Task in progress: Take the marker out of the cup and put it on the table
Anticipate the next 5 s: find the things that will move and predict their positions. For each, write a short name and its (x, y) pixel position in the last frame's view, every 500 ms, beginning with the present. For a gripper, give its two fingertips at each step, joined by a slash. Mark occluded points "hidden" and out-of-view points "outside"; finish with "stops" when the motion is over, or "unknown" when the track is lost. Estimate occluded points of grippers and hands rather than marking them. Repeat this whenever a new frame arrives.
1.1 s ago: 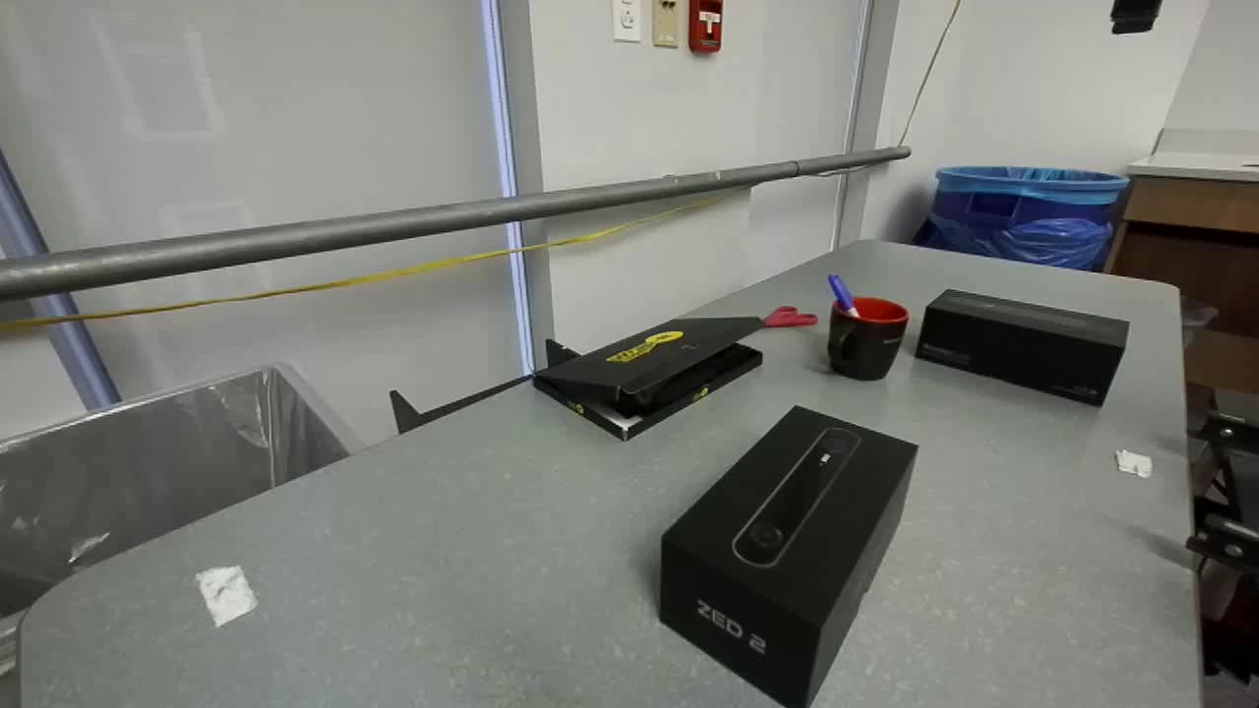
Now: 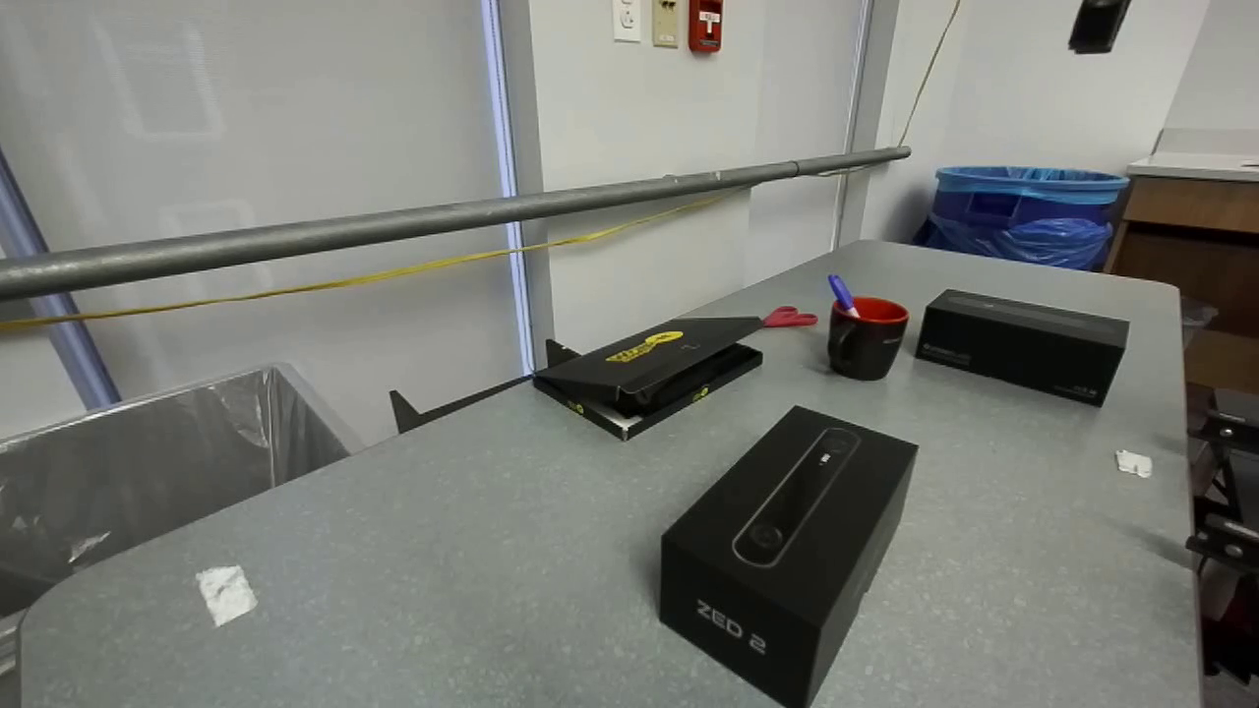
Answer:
marker with blue cap: (858, 321) (858, 321) (858, 321) (858, 321) (858, 321) (858, 321) (858, 321) (863, 298) (871, 261) (880, 224) (901, 273)
black robot gripper: (1086, 51)/(1104, 49) (935, 171)/(965, 161) (918, 193)/(950, 180) (896, 223)/(930, 207) (852, 258)/(887, 241) (833, 279)/(867, 262) (822, 295)/(855, 279) (824, 276)/(852, 262) (833, 236)/(854, 224) (842, 195)/(857, 187) (858, 250)/(870, 240)

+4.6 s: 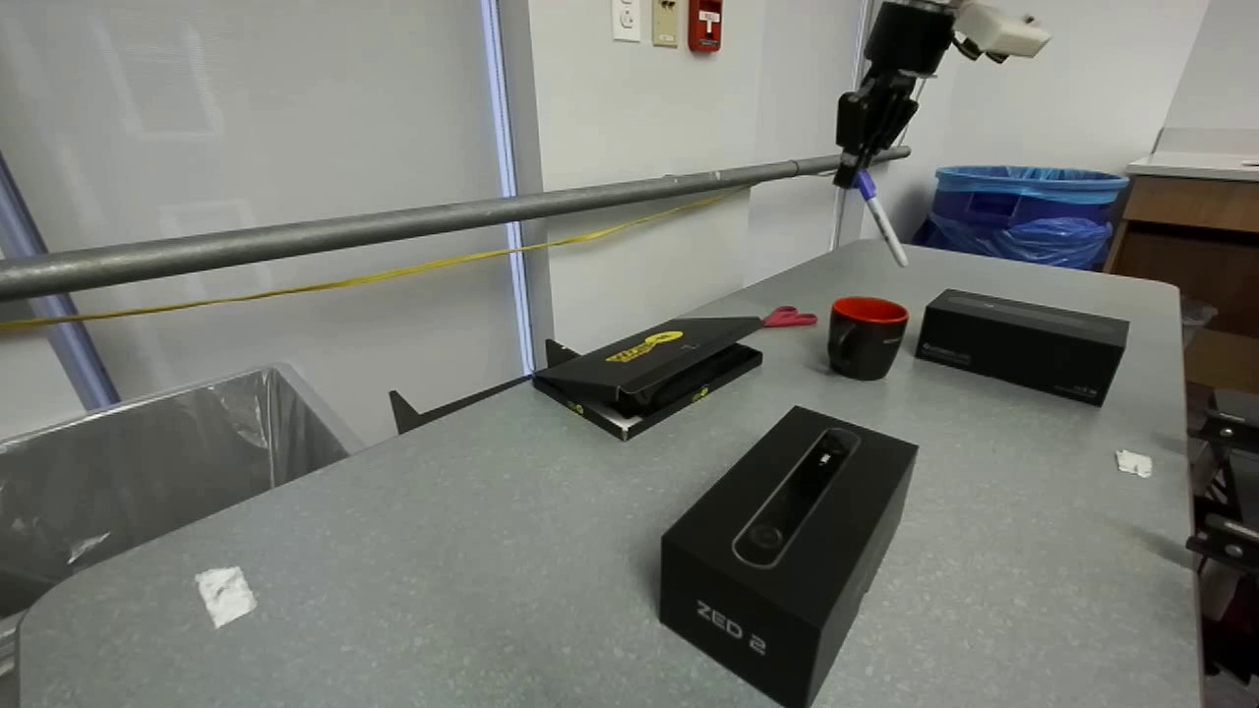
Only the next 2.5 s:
marker with blue cap: (881, 216) (906, 287) (931, 357) (954, 423) (946, 425) (939, 427)
black robot gripper: (844, 187)/(858, 179) (862, 265)/(872, 255) (880, 344)/(887, 332) (897, 417)/(901, 403) (895, 418)/(900, 395) (893, 419)/(899, 388)

